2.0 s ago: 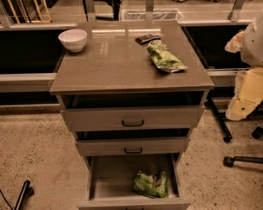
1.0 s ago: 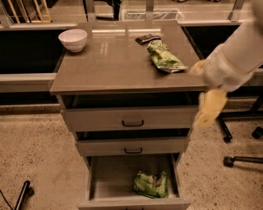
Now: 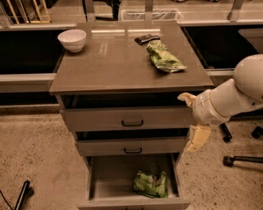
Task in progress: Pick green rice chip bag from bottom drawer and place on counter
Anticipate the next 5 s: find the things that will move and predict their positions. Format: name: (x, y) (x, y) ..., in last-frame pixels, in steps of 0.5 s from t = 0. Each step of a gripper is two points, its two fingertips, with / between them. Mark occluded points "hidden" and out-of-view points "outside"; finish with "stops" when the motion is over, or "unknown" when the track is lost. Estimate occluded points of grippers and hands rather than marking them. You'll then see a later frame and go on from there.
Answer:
robot gripper with yellow fingers: (178, 98)/(188, 150) (173, 109)/(179, 160) (167, 118)/(173, 167) (164, 124)/(170, 170) (162, 132)/(168, 170) (160, 144)/(164, 174) (156, 149)/(159, 179) (157, 148)/(159, 186) (154, 151)/(158, 190) (152, 165)/(155, 192) (149, 168)/(152, 196)

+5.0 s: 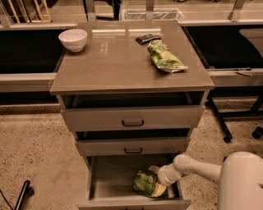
green rice chip bag: (151, 185) (151, 185) (151, 185) (151, 185) (150, 183) (152, 177) (153, 172) (153, 167) (152, 167) (143, 143) (138, 120)
robot gripper with yellow fingers: (149, 168)/(152, 196) (148, 170)/(151, 195) (146, 173)/(149, 194) (145, 174)/(148, 192) (145, 174)/(147, 187) (149, 169)/(150, 180) (152, 167)/(154, 177) (155, 164)/(157, 175) (153, 163)/(156, 174) (144, 140)/(149, 151) (139, 112)/(144, 124)

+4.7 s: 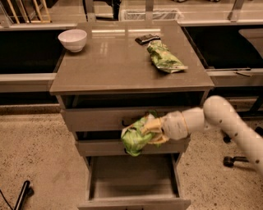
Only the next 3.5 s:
green rice chip bag: (141, 134) (137, 112) (133, 91) (130, 87) (121, 71) (112, 55) (112, 53) (115, 54)
robot gripper with yellow fingers: (141, 131)/(147, 142) (138, 102)/(142, 116) (134, 78)/(139, 93) (130, 76)/(138, 88) (119, 61)/(129, 71) (108, 45)/(119, 54) (106, 42)/(118, 50) (102, 37)/(121, 50)

